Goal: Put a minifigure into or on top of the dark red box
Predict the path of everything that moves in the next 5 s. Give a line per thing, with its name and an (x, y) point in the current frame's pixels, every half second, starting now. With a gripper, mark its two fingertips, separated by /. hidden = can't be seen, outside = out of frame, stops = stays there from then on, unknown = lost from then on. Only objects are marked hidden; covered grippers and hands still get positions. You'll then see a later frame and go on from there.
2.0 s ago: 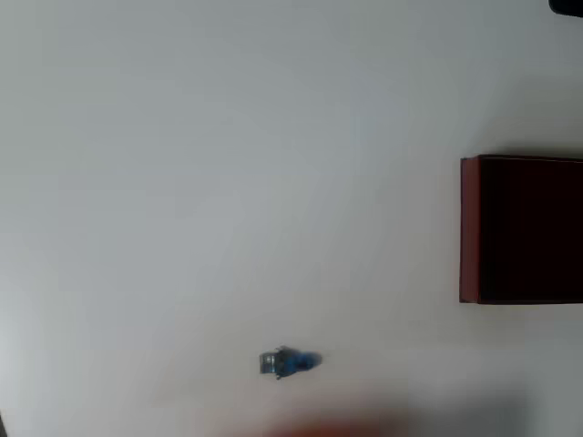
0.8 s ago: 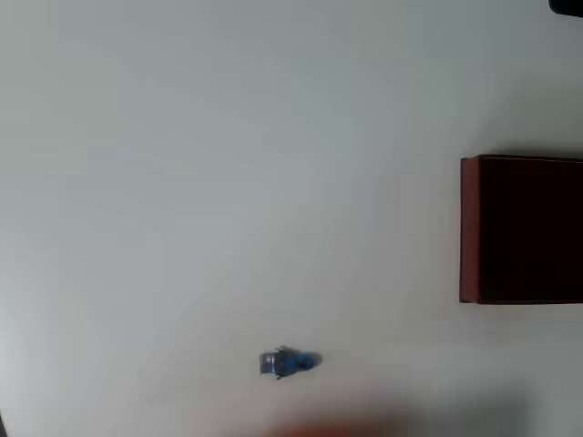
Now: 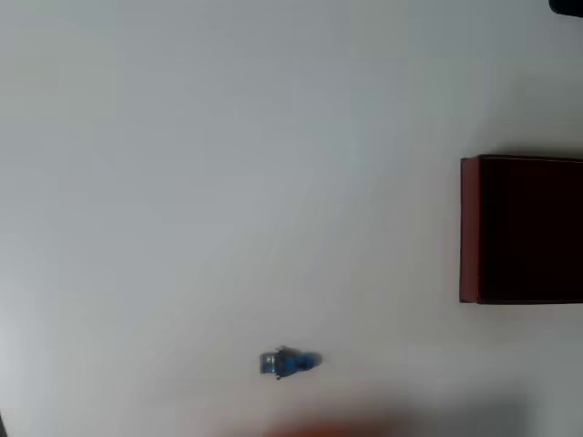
blue minifigure: (288, 362) (288, 362) (288, 362) (288, 362) (288, 362) (288, 362) (288, 362) hidden hidden (286, 357) (281, 338)
gripper: outside outside (107, 400)/(97, 372) (167, 373)/(154, 338) (215, 360)/(214, 318) (246, 380)/(268, 342) (239, 393)/(280, 364) (257, 399)/(304, 383) (265, 391)/(314, 387) (257, 374)/(297, 374) (253, 368)/(284, 363)

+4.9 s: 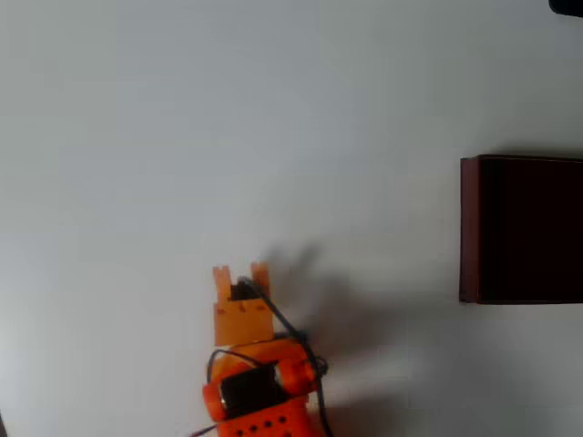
blue minifigure: (282, 341) (276, 326) hidden hidden (282, 293) (282, 293) hidden hidden hidden hidden (500, 241)
gripper: (257, 371)/(288, 366) (231, 335)/(261, 326) (223, 314)/(255, 297) (259, 308)/(291, 290) (256, 315)/(289, 299) (260, 314)/(290, 301) (261, 314)/(273, 308) (261, 314)/(269, 310) (296, 278)/(305, 273) (448, 260)/(458, 257) (510, 240)/(519, 238)

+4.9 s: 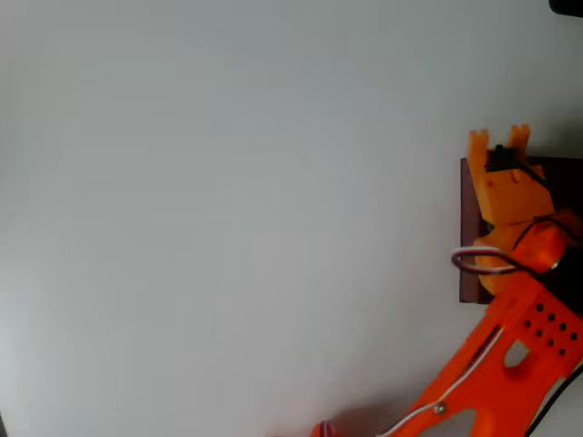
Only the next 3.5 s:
blue minifigure: (500, 241) hidden (514, 217) stops
gripper: (499, 244)/(509, 242) (514, 235)/(551, 226) (396, 230)/(433, 204) (214, 303)/(217, 284) (208, 356)/(208, 355) (180, 361)/(180, 361) (170, 384)/(170, 384) (170, 385)/(170, 385)

